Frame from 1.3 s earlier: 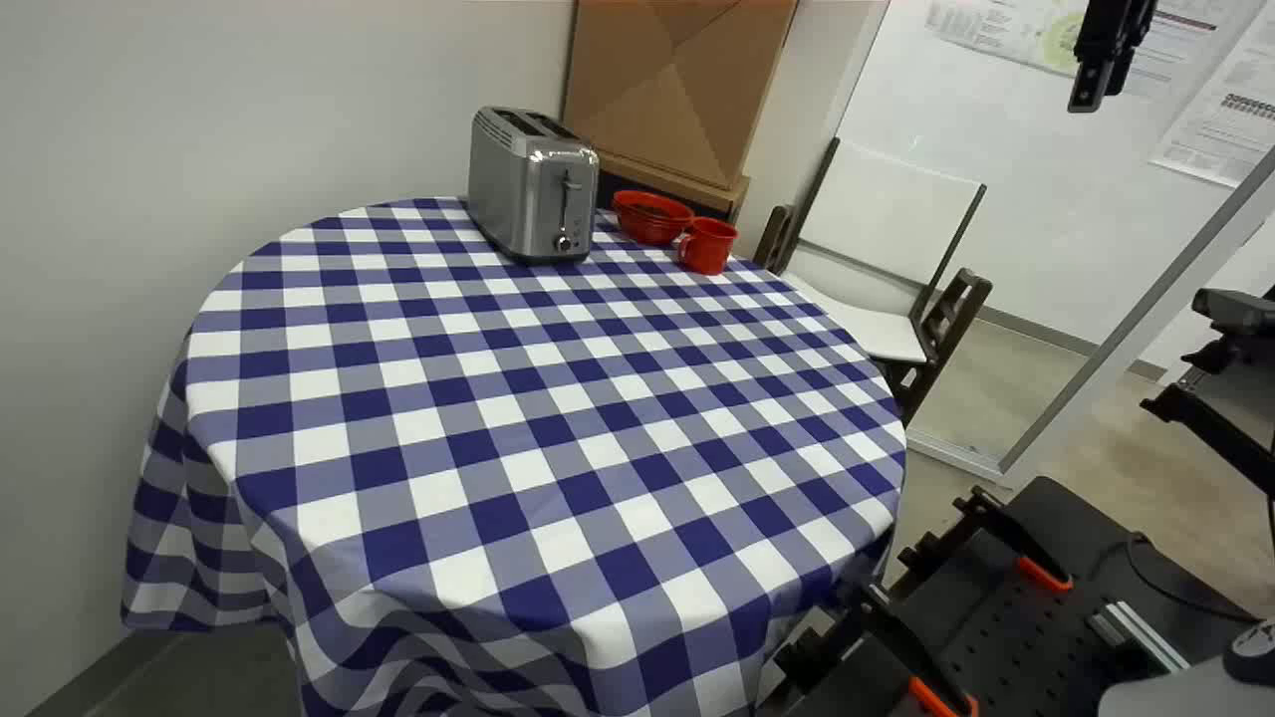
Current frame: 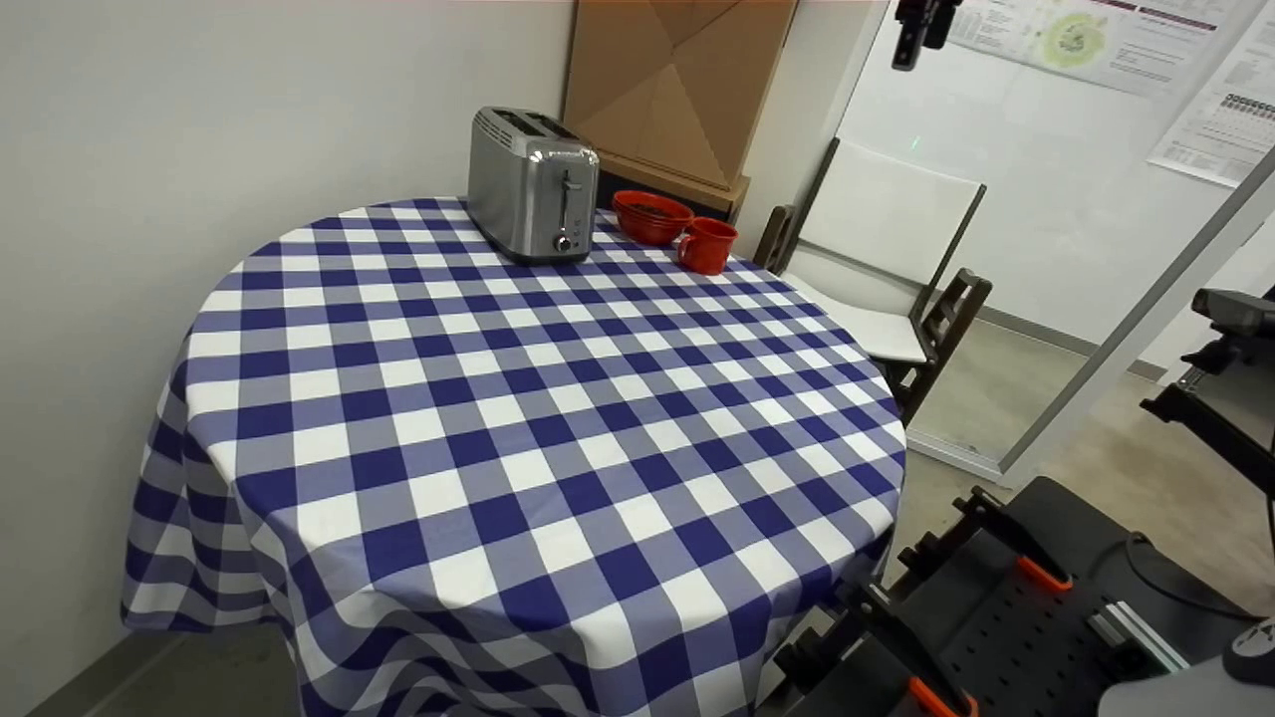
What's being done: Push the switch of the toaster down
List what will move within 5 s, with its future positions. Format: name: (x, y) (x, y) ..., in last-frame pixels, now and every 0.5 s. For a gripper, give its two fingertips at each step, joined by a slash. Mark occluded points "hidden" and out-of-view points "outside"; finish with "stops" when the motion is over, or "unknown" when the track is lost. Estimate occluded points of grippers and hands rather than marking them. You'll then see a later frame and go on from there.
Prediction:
toaster lever switch: (574, 183) (574, 183) (574, 183) (574, 183) (574, 183) (574, 183) (574, 183) (574, 185) (572, 197) (568, 225) (568, 227)
gripper: (930, 46)/(901, 69) (820, 34)/(781, 55) (750, 42)/(706, 60) (697, 64)/(652, 82) (650, 97)/(614, 112) (606, 125)/(596, 129) (588, 154)/(587, 154) (574, 169)/(573, 169) (570, 189)/(569, 189) (572, 219)/(571, 220) (573, 222)/(572, 223)

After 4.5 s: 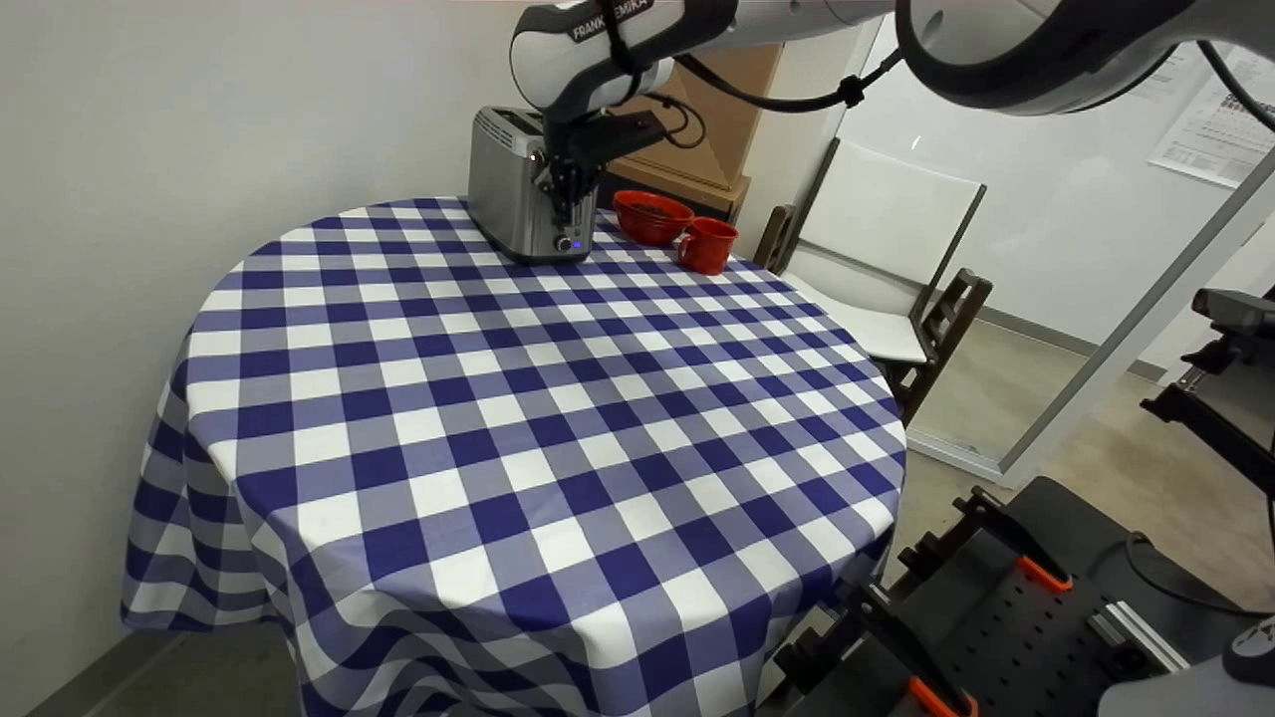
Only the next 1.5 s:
gripper: (572, 221)/(571, 221) (573, 223)/(572, 223) (615, 218)/(594, 226) (686, 129)/(642, 140)

